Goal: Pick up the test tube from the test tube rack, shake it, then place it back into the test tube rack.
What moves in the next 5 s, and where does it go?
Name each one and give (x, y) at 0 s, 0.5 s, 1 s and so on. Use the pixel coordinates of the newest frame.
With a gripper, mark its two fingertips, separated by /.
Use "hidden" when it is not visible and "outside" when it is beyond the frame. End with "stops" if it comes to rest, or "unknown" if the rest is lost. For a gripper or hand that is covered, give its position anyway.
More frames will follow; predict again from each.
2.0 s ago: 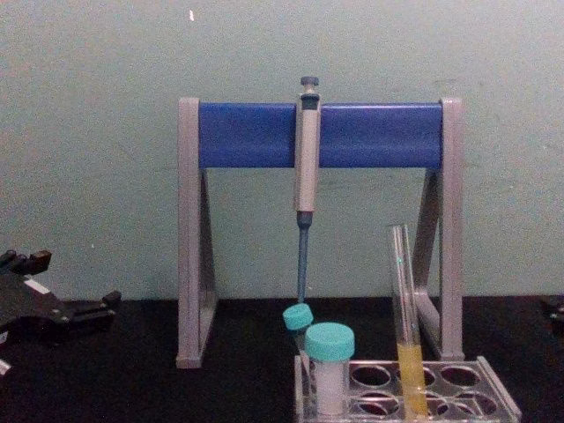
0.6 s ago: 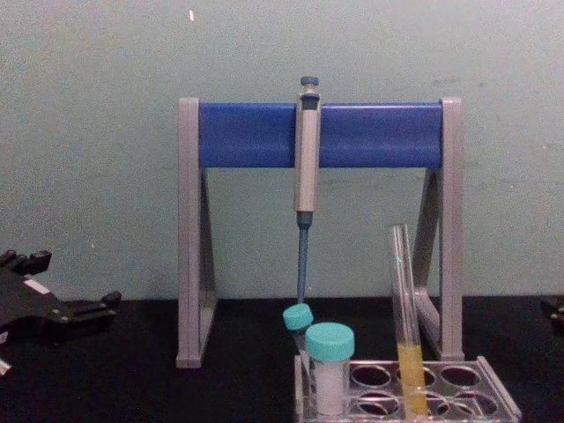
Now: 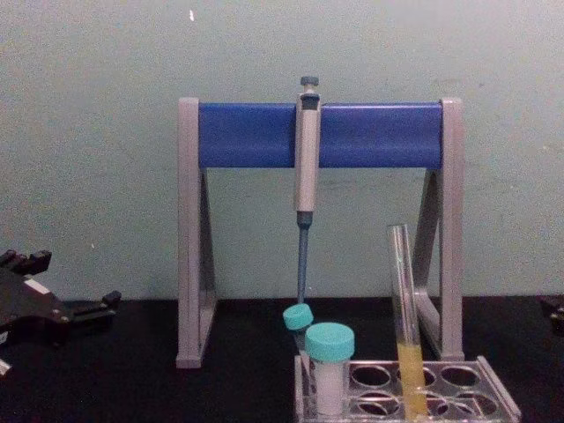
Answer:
glass test tube with yellow liquid: (408, 328) (408, 328) (408, 328) (408, 328) (408, 328) (408, 328) (408, 328) (410, 328) (412, 328) (417, 314) (423, 297)
robot's right gripper: (549, 303)/outside (549, 303)/outside (527, 300)/outside (471, 303)/(525, 272) (425, 313)/(467, 285) (381, 304)/(421, 280) (369, 303)/(410, 278) (372, 301)/(407, 279) (383, 294)/(399, 284) (387, 292)/(397, 286) (393, 280)/(403, 274)

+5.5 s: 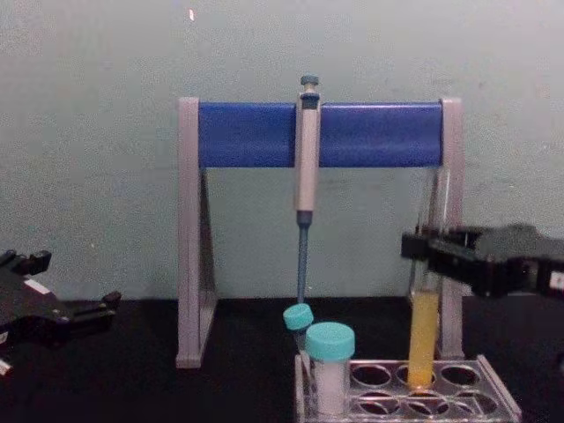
glass test tube with yellow liquid: (428, 279) (423, 206) (439, 203) (430, 209) (404, 219) (409, 217) (435, 219) (445, 230) (424, 233) (422, 210) (428, 205)
robot's right gripper: (407, 242)/(418, 235) (407, 164)/(418, 158) (406, 162)/(417, 156) (448, 191)/(460, 184) (389, 194)/(400, 189) (391, 178)/(403, 173) (414, 179)/(426, 173) (438, 198)/(450, 191) (384, 184)/(395, 179) (402, 168)/(415, 163) (404, 168)/(416, 163)

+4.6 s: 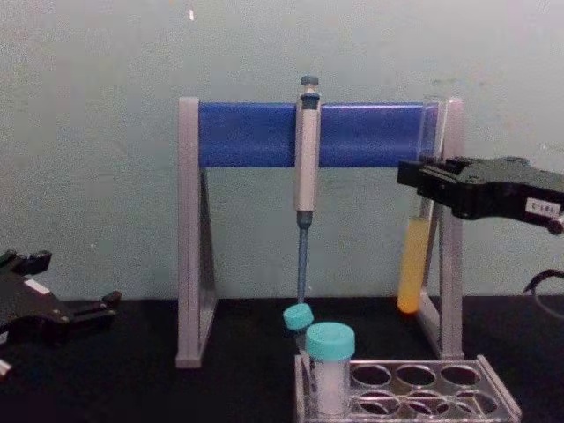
glass test tube with yellow liquid: (421, 205) (430, 205) (438, 212) (433, 233) (393, 211) (403, 208) (411, 207) (410, 208) (412, 208) (424, 221) (435, 248)
robot's right gripper: (404, 168)/(417, 163) (402, 167)/(415, 162) (429, 171)/(442, 165) (408, 196)/(420, 189) (377, 172)/(389, 167) (395, 172)/(408, 167) (394, 170)/(407, 165) (393, 171)/(405, 166) (392, 172)/(404, 167) (406, 175)/(418, 170) (417, 209)/(430, 203)

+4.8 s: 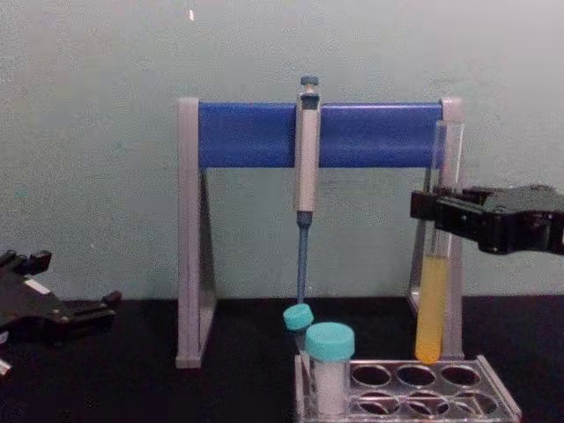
glass test tube with yellow liquid: (437, 242) (431, 256) (424, 276) (418, 300) (416, 318) (419, 327) (420, 329) (405, 329) stops
robot's right gripper: (417, 201)/(430, 196) (412, 215)/(424, 210) (403, 229)/(416, 223) (395, 260)/(407, 253) (395, 282)/(407, 275) (397, 293)/(409, 286) (398, 296)/(410, 290) (391, 299)/(413, 287) (379, 305)/(424, 281) (384, 304)/(435, 276) (479, 281)/(542, 258)

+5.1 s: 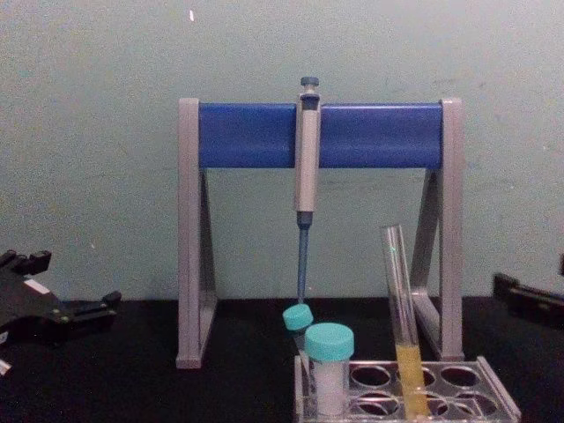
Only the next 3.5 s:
robot's right gripper: (500, 282)/outside (533, 343)/outside (515, 377)/outside stops

